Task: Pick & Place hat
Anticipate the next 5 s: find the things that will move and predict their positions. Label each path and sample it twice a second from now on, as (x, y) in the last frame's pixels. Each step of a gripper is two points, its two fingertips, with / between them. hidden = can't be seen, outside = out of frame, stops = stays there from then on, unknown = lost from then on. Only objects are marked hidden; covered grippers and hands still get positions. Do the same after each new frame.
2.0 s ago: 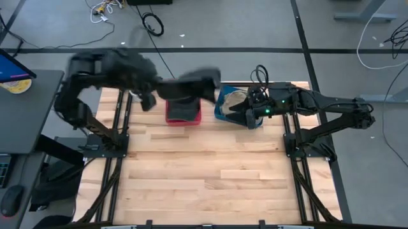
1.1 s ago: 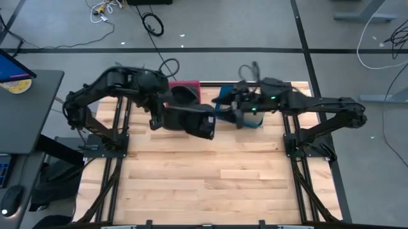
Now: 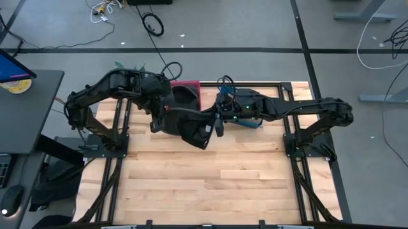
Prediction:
black baseball cap: (189, 127) (193, 130) (195, 123) (193, 120) (179, 108) (178, 103) (181, 103) stops
robot's left gripper: (169, 116)/(169, 117) (172, 113)/(172, 118) (185, 105)/(186, 112) (185, 104)/(185, 104) (171, 98)/(171, 98) (177, 98)/(177, 98) (186, 100)/(186, 100) (190, 95)/(190, 96) (188, 101)/(188, 101) (185, 97)/(185, 98) (186, 98)/(186, 99)
robot's right gripper: (198, 115)/(198, 115) (204, 114)/(204, 114) (208, 105)/(208, 105) (208, 104)/(208, 103) (218, 108)/(219, 100) (217, 105)/(219, 97) (217, 105)/(219, 99) (218, 108)/(220, 101) (218, 108)/(220, 101) (218, 105)/(221, 99) (218, 104)/(221, 97)

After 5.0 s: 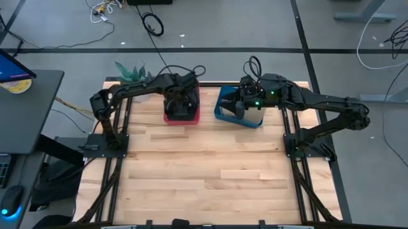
robot's left gripper: (186, 98)/(186, 99) (190, 96)/(190, 97) (191, 97)/(191, 97) (188, 102)/(188, 106) (186, 101)/(185, 111) (183, 97)/(183, 108) (182, 73)/(182, 77) (198, 81)/(198, 81) (207, 116)/(207, 116) (185, 118)/(185, 118) (162, 117)/(162, 117)
robot's right gripper: (218, 104)/(221, 97) (218, 104)/(222, 97) (218, 104)/(222, 98) (218, 104)/(222, 98) (218, 104)/(222, 98) (218, 104)/(222, 98) (218, 105)/(222, 98) (221, 110)/(225, 103) (228, 117)/(232, 111) stops

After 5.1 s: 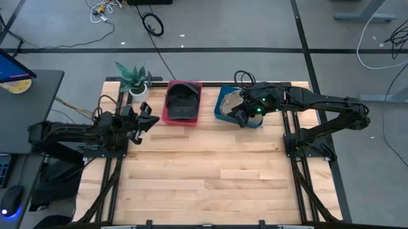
robot's left gripper: (160, 118)/(160, 118) (157, 124)/(157, 124) (146, 122)/(146, 122) (143, 123)/(143, 123) (160, 131)/(160, 131) stops
robot's right gripper: (228, 115)/(232, 110) (228, 115)/(232, 111) (228, 115)/(232, 111) (228, 115)/(232, 111) (229, 116)/(233, 111) (234, 122)/(235, 121) (226, 140)/(226, 140) (247, 137)/(247, 137) (261, 136)/(261, 136) (268, 130)/(268, 130) (263, 128)/(263, 128)

